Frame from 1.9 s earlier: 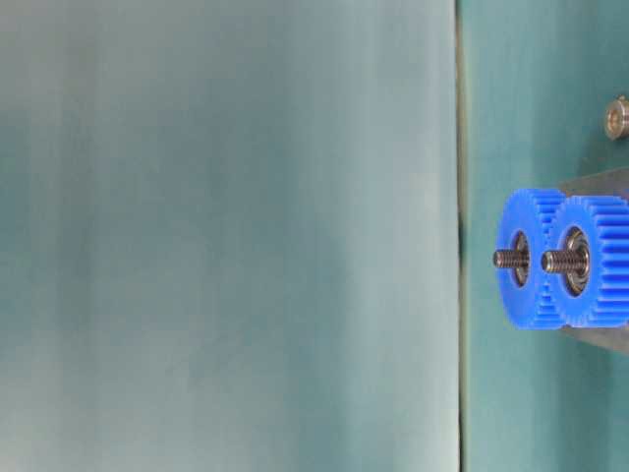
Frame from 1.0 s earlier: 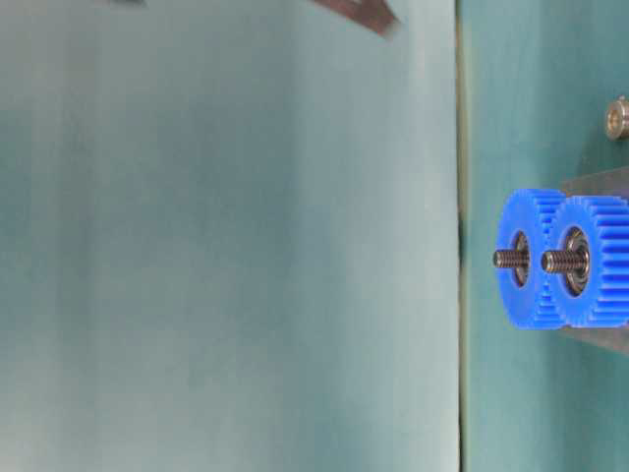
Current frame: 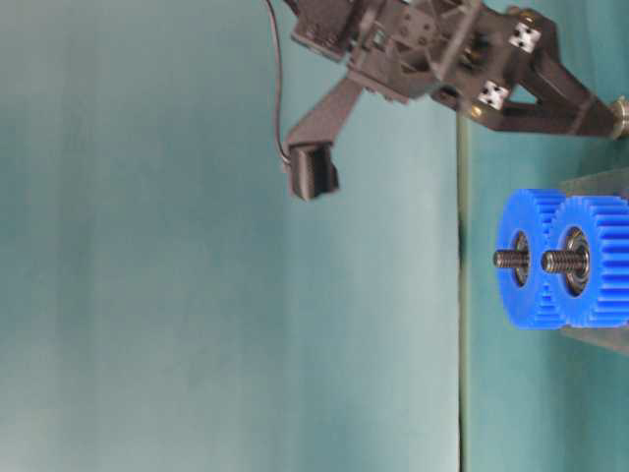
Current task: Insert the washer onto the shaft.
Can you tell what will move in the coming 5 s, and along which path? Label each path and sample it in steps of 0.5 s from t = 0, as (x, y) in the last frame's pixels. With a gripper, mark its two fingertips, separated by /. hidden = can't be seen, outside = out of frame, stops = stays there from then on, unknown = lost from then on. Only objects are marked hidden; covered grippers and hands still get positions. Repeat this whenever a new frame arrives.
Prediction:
metal washer: (618, 118) (616, 114) (614, 110) (602, 118) (549, 181) (496, 244) (501, 256) (504, 256) (514, 258) stops
black gripper: (613, 124)/(607, 120) (613, 120)/(608, 115) (613, 117)/(608, 110) (604, 126)/(599, 118) (553, 190)/(548, 181) (502, 254)/(498, 243) (508, 265)/(503, 255) (511, 265)/(506, 256) (500, 274)/(495, 265) (468, 228)/(463, 221) (531, 82)/(522, 81)

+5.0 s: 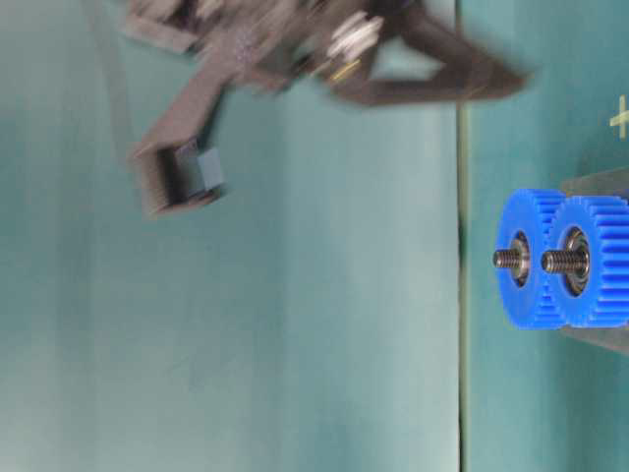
metal washer: hidden hidden hidden hidden (601, 107) (527, 249) (542, 253) (556, 257) (571, 262) stops
black gripper: (527, 82)/(517, 81) (627, 88)/(627, 90) (627, 94)/(627, 95) (627, 98)/(627, 98) (611, 102)/(602, 104) (538, 252)/(531, 247) (552, 256)/(545, 251) (567, 260)/(559, 255) (581, 265)/(573, 260) (581, 264)/(573, 259) (573, 261)/(563, 256)

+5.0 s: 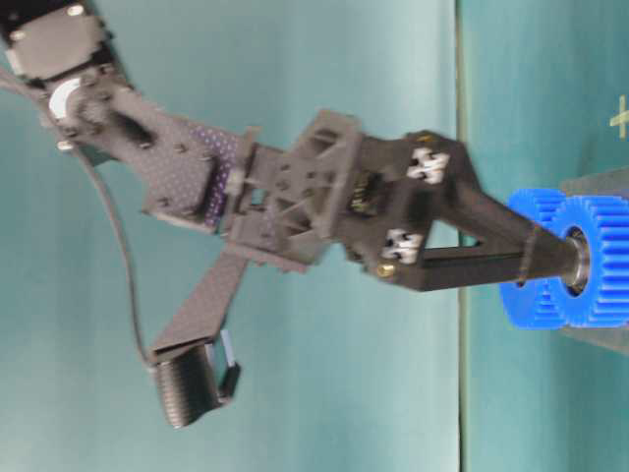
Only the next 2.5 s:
black gripper: (576, 262)/(566, 257) (510, 244)/(502, 241) (455, 198)/(449, 197) (434, 164)/(425, 166) (422, 136)/(409, 142) (409, 108)/(393, 118)

